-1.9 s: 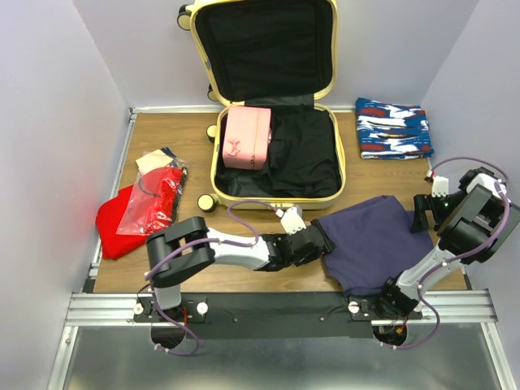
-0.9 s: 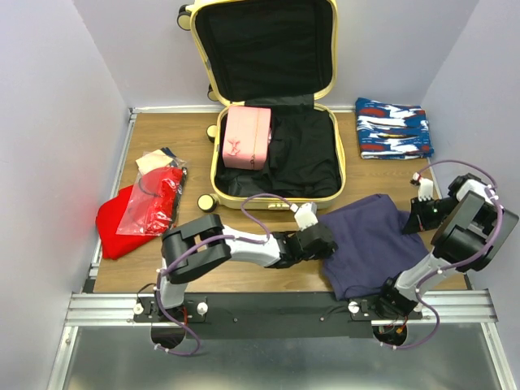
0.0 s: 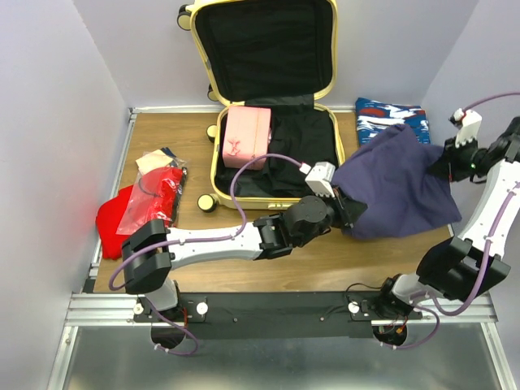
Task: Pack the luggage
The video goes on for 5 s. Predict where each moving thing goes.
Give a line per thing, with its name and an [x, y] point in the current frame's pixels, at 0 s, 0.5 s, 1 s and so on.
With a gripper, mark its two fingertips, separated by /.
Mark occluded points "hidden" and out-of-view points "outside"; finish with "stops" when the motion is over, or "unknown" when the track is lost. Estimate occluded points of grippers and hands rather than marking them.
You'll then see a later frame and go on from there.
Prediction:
navy folded garment: [396, 185] [356, 159] [327, 154] [306, 150] [301, 148] stops
robot's left gripper: [363, 204]/[365, 205] [348, 198]/[349, 197] [324, 173]/[325, 173] [316, 176]/[317, 176] [306, 171]/[307, 170] [300, 182]/[315, 168] [267, 150]/[286, 148] [202, 84]/[229, 92] [172, 86]/[199, 89] [168, 90]/[195, 93] [164, 94]/[191, 96]
robot's right gripper: [430, 168]/[430, 168] [372, 123]/[372, 123] [321, 108]/[321, 108] [297, 116]/[297, 116] [289, 113]/[289, 113] [284, 105]/[294, 87] [304, 77]/[324, 61] [314, 98]/[324, 95] [321, 121]/[328, 120] [311, 104]/[326, 100] [267, 122]/[277, 117]

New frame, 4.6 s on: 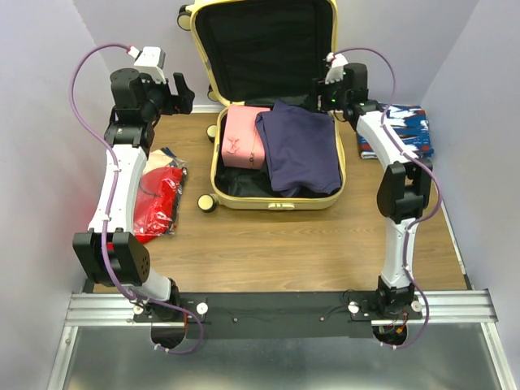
robot's left gripper: [167, 90]/[193, 93] [162, 95]/[190, 97] [159, 99]/[186, 101] [162, 102]/[188, 103] [166, 103]/[191, 106] [171, 104]/[196, 111] [172, 108]/[196, 115] [172, 107]/[196, 114] [173, 111]/[197, 118] [173, 115]/[197, 122] [173, 115]/[197, 123]
robot's right gripper: [303, 103]/[317, 99] [267, 121]/[277, 116] [280, 129]/[289, 126] [277, 135]/[291, 130] [279, 139]/[297, 126] [299, 175]/[309, 154] [301, 181]/[311, 160] [316, 174]/[327, 152] [312, 164]/[320, 148] [323, 181]/[327, 172] [314, 194]/[322, 178]

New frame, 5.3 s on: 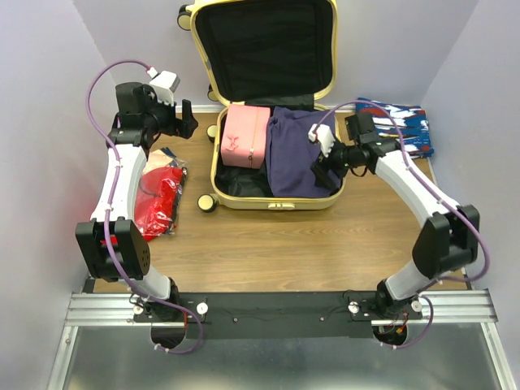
robot's right gripper: [315, 184]/[326, 163] [324, 153]/[331, 142] [327, 181]/[330, 173] [322, 190]/[325, 180] [324, 133]/[334, 120] [326, 112]/[335, 106] [324, 123]/[332, 117] [318, 127]/[329, 118] [324, 101]/[344, 88] [363, 120]/[385, 115] [353, 132]/[374, 130]

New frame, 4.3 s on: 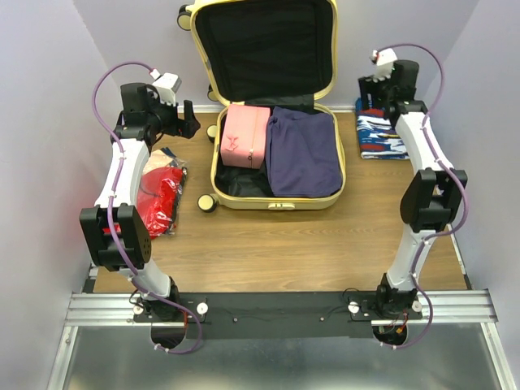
blue patterned folded cloth: [393, 130] [394, 130] [394, 131] [398, 135] [362, 143] [330, 139] [301, 142] [300, 138] [299, 137] stops
robot's left gripper: [177, 118]/[199, 124] [177, 119]/[199, 125] [177, 120]/[199, 125] [177, 118]/[199, 123] [176, 125]/[198, 130] [174, 124]/[197, 129] [170, 125]/[193, 130] [173, 126]/[195, 132] [177, 126]/[199, 131] [210, 116]/[226, 128] [236, 118]/[251, 126]
robot's right gripper: [361, 99]/[383, 93] [352, 131]/[374, 129] [361, 133]/[370, 132] [377, 134]/[377, 134] [355, 129]/[355, 129] [309, 131]/[309, 131] [274, 140]/[274, 140] [272, 132]/[272, 132] [269, 132]/[269, 132] [271, 149]/[271, 149] [263, 136]/[269, 137]

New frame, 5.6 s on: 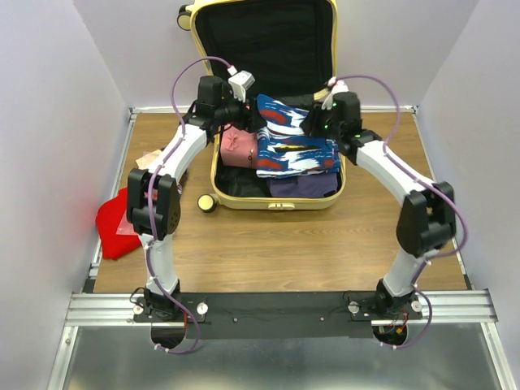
red item in clear plastic bag: [154, 197] [154, 197] [154, 197] [154, 197] [154, 197] [160, 182] [195, 130] [266, 169] [262, 173] [257, 175] [257, 174]
robot's left gripper: [256, 117]/[267, 123] [273, 120]/[279, 123] [242, 96]/[260, 108] [132, 167]/[151, 172] [136, 195]/[156, 199] [143, 183]/[143, 183] [188, 128]/[188, 128] [255, 158]/[255, 158] [250, 169]/[250, 169] [232, 155]/[233, 166] [147, 120]/[160, 131]
robot's right gripper: [301, 125]/[310, 125] [299, 140]/[307, 139] [292, 139]/[312, 136] [299, 134]/[321, 130] [300, 137]/[322, 133] [302, 142]/[324, 137] [307, 141]/[329, 135] [323, 137]/[346, 128] [292, 161]/[300, 150] [284, 182]/[290, 174] [283, 178]/[297, 163]

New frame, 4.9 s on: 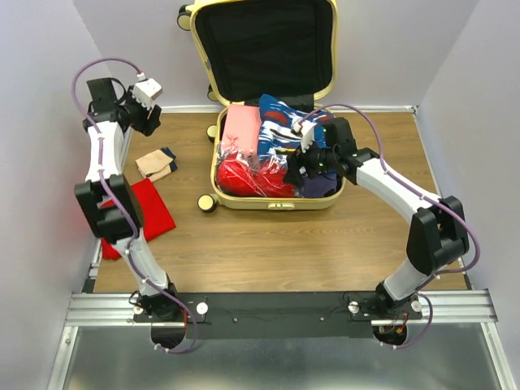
beige and navy socks: [156, 163] [156, 163] [157, 161] [172, 135] [240, 154] [240, 175] stops
red folded cloth: [133, 219] [133, 219] [133, 219] [133, 219] [133, 219] [133, 219] [133, 219] [133, 219] [133, 219] [140, 209] [153, 188]
robot's left gripper: [147, 112]/[161, 124] [151, 155]/[162, 166] [158, 167]/[158, 168] [170, 133]/[170, 133] [242, 161]/[242, 161] [245, 184]/[247, 189] [196, 132]/[209, 155] [133, 199]/[156, 202] [141, 199]/[164, 194] [147, 199]/[154, 197] [166, 171]/[166, 171]
robot's right gripper: [283, 180]/[296, 165] [285, 173]/[300, 158] [287, 171]/[304, 157] [288, 169]/[306, 154] [289, 168]/[307, 153] [285, 170]/[302, 156] [288, 163]/[306, 148] [291, 160]/[311, 146] [293, 162]/[313, 148] stops

